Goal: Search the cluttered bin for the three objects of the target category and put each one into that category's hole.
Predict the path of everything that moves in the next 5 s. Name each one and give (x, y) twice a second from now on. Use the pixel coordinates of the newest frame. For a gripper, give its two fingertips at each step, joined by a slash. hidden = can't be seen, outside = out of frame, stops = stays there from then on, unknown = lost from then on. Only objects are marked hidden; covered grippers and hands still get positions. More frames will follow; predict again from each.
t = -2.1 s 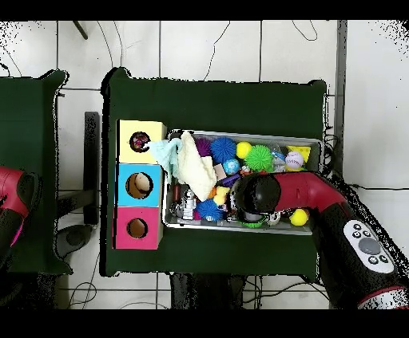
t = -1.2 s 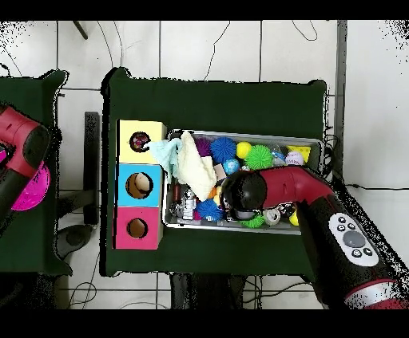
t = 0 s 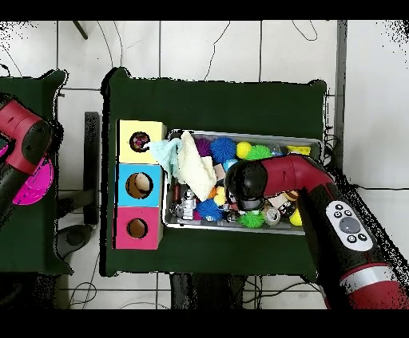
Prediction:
gripper: (240, 200)/(251, 196) (245, 203)/(257, 198) (252, 201)/(263, 196) (259, 201)/(270, 196) (260, 202)/(271, 197) (253, 198)/(264, 193) (246, 192)/(257, 187) (244, 192)/(255, 187) (241, 192)/(252, 188) (238, 195)/(250, 190) (234, 206)/(245, 201)

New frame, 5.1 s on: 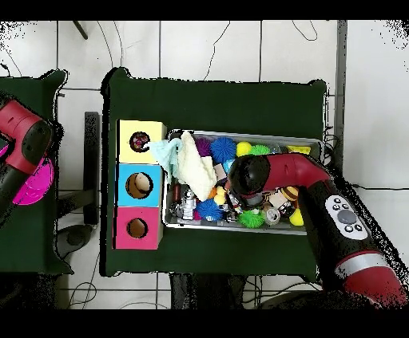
small black and white toy: hidden hidden hidden hidden (257, 190) (260, 187) (258, 179) (246, 170) (222, 158) (189, 142) (171, 134)
white toy with colourful spots: (242, 202) hidden hidden (242, 202) (247, 202) (251, 205) stops
gripper: (235, 206)/(245, 201) (232, 212)/(242, 207) (238, 210)/(238, 210) (239, 209)/(239, 209) (255, 194)/(255, 194) (264, 185)/(264, 185) (256, 173)/(256, 173) (248, 160)/(248, 160) (229, 142)/(229, 142) (205, 126)/(205, 126) (181, 114)/(181, 114)

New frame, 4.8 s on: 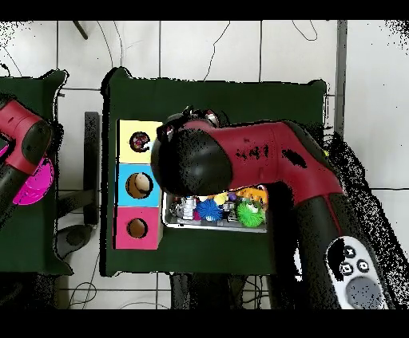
gripper: (192, 120)/(192, 120) (170, 108)/(170, 108) (155, 99)/(155, 99) (161, 93)/(161, 93) (169, 92)/(169, 92) (158, 92)/(158, 92) (135, 86)/(135, 86) (137, 88)/(137, 88) (147, 92)/(147, 92) (144, 94)/(144, 94) (144, 102)/(144, 102)

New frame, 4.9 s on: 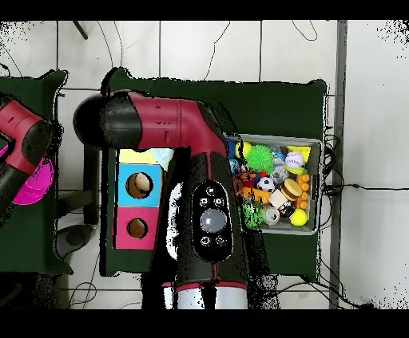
gripper: (143, 101)/(143, 101) (150, 116)/(150, 116) (145, 122)/(145, 122) (134, 125)/(134, 125) (134, 128)/(134, 128) (136, 135)/(136, 135) (139, 142)/(139, 142) (141, 141)/(141, 141) (144, 128)/(144, 128) (144, 131)/(144, 131) (144, 137)/(144, 137)

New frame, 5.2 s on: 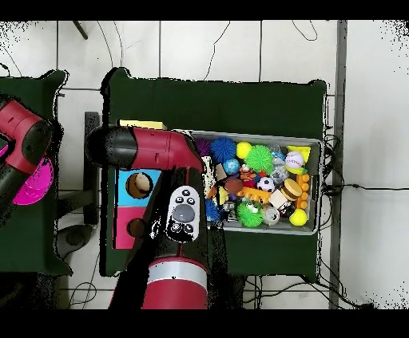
gripper: (145, 141)/(145, 141) (145, 142)/(145, 142) (148, 140)/(148, 140) (150, 140)/(150, 141) (142, 139)/(153, 141) (142, 139)/(153, 141) (149, 140)/(149, 140) (149, 139)/(150, 139) (143, 139)/(153, 140) stops

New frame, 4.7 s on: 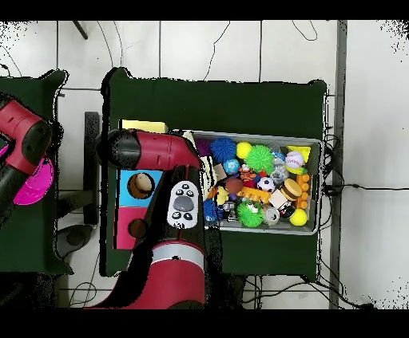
gripper: (143, 139)/(153, 141) (140, 141)/(152, 143) (139, 142)/(151, 143) (139, 142)/(151, 143) (140, 141)/(151, 143) (139, 140)/(151, 142) (140, 140)/(151, 141) (148, 136)/(150, 137) (152, 133)/(152, 133) (153, 132)/(153, 132) (161, 118)/(175, 122)

